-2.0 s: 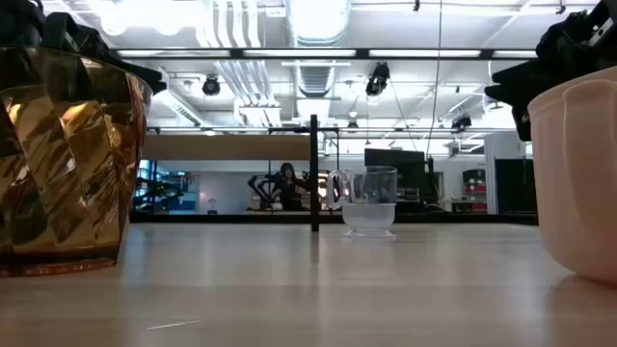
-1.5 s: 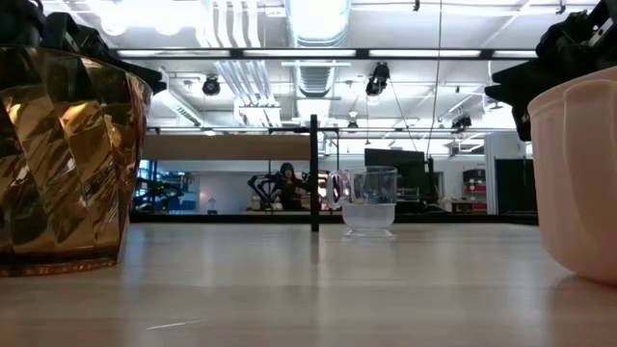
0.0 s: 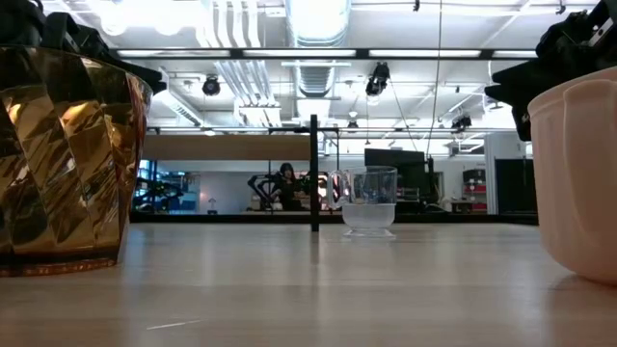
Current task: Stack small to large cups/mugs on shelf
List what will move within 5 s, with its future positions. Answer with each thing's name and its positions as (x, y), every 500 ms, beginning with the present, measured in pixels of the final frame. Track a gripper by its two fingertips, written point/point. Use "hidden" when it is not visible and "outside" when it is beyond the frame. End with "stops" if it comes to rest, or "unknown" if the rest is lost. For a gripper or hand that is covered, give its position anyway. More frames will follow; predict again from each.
robot's left gripper: (165, 86)/(162, 79) (165, 86)/(162, 79) (166, 88)/(164, 82) (168, 73)/(165, 65) (204, 34)/(202, 25) (281, 45)/(281, 35) (315, 83)/(318, 75) (326, 120)/(332, 113) (329, 143)/(336, 137) (330, 156)/(337, 151) (342, 147)/(350, 142)

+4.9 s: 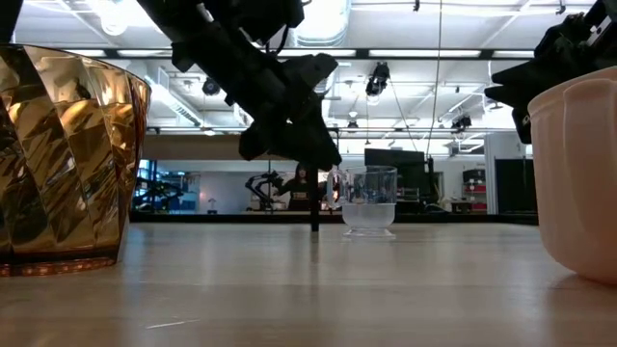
clear glass mug: (364, 200) (364, 200) (364, 200) (363, 200) (363, 200) (363, 200) (373, 200) (379, 188) (357, 101) (315, 44) (252, 59)
robot's left gripper: (336, 152)/(344, 147) (340, 153)/(347, 148) (328, 164)/(335, 160) (328, 164)/(335, 160) (336, 156)/(343, 152) (331, 168)/(338, 164) (342, 169)/(348, 166) (345, 165)/(346, 164) (335, 80)/(335, 80) (261, 12)/(261, 11) (183, 31)/(183, 30)

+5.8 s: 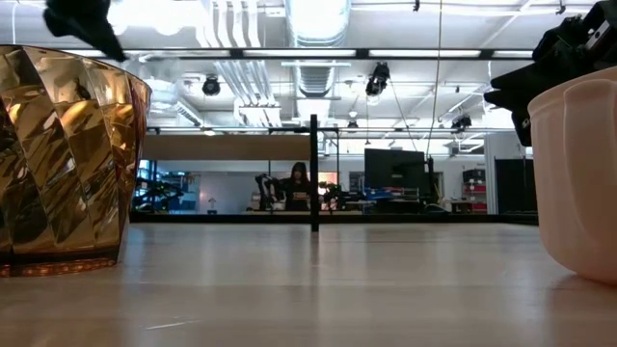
robot's left gripper: (119, 49)/(120, 49) (87, 57)/(87, 57) (84, 75)/(85, 75) (94, 85)/(94, 85) (92, 83)/(92, 83) (88, 87)/(92, 87) (97, 73)/(100, 72) (138, 46)/(139, 44) (195, 59)/(195, 57) (246, 43)/(247, 40) (245, 40)/(246, 38)
robot's right gripper: (491, 85)/(485, 95) (491, 85)/(485, 95) (489, 86)/(484, 96) (489, 87)/(483, 96) (489, 87)/(484, 96) (489, 87)/(484, 96) (489, 87)/(484, 96) (488, 75)/(483, 85) (497, 18)/(489, 31) outside/(484, 11) outside/(510, 8)

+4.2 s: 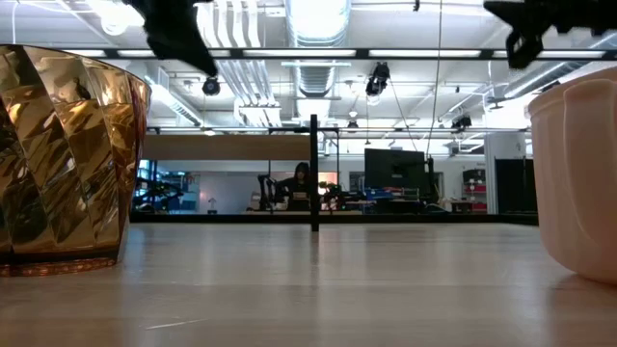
pink mug: (598, 174) (598, 174) (598, 174) (598, 174) (598, 174) (587, 166) (569, 151) (552, 136) (493, 113) (407, 84) (321, 56)
robot's left gripper: (219, 59)/(219, 57) (246, 42)/(246, 40) (245, 39)/(245, 37) (248, 27)/(249, 25) (256, 5)/(256, 2) outside outside outside outside outside outside
robot's right gripper: outside/(484, 3) outside/(499, 15) (520, 10)/(518, 28) outside outside outside (602, 137)/(597, 143) (584, 166)/(582, 169) (455, 124)/(455, 124) (358, 58)/(358, 58) (328, 52)/(328, 52)

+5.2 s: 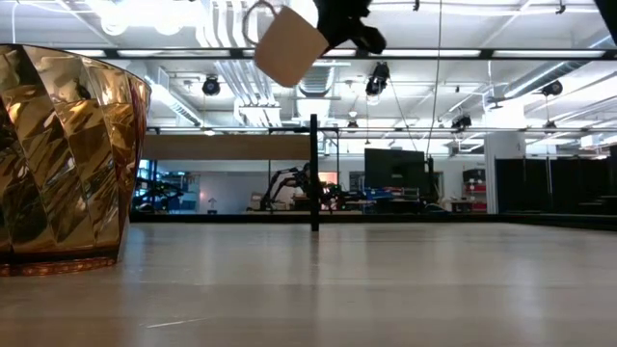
pink mug: (286, 44) (281, 46) (280, 46) (280, 45) (281, 48) (281, 51) (269, 37) stops
robot's left gripper: outside outside outside outside outside (249, 6)/(254, 2) (249, 9)/(254, 5) (248, 7)/(254, 3) (251, 5)/(252, 5) (249, 7)/(250, 6) (246, 7)/(247, 6)
robot's right gripper: (312, 56)/(312, 56) (296, 45)/(296, 45) (304, 57)/(304, 57) (304, 57)/(304, 57) (303, 59)/(303, 59) (302, 59)/(302, 59) (291, 48)/(291, 48) (293, 51)/(293, 51) (293, 52)/(293, 52) (290, 47)/(291, 49) (285, 42)/(287, 44)

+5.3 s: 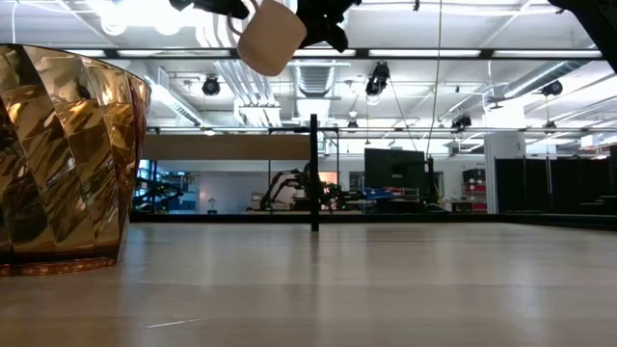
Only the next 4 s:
pink mug: (269, 36) (257, 51) (230, 75) (210, 90) (199, 100) (187, 110) (184, 111) stops
robot's left gripper: (245, 6)/(246, 5) (240, 21)/(241, 21) (214, 45)/(215, 45) (189, 60)/(191, 60) (180, 77)/(183, 77) (173, 95)/(175, 95) (172, 103)/(178, 102) (184, 100)/(190, 98) (188, 92)/(193, 89)
robot's right gripper: (284, 41)/(287, 45) (279, 27)/(285, 38) (282, 27)/(287, 37) (286, 32)/(291, 42) (287, 34)/(292, 43) (289, 37)/(294, 46) stops

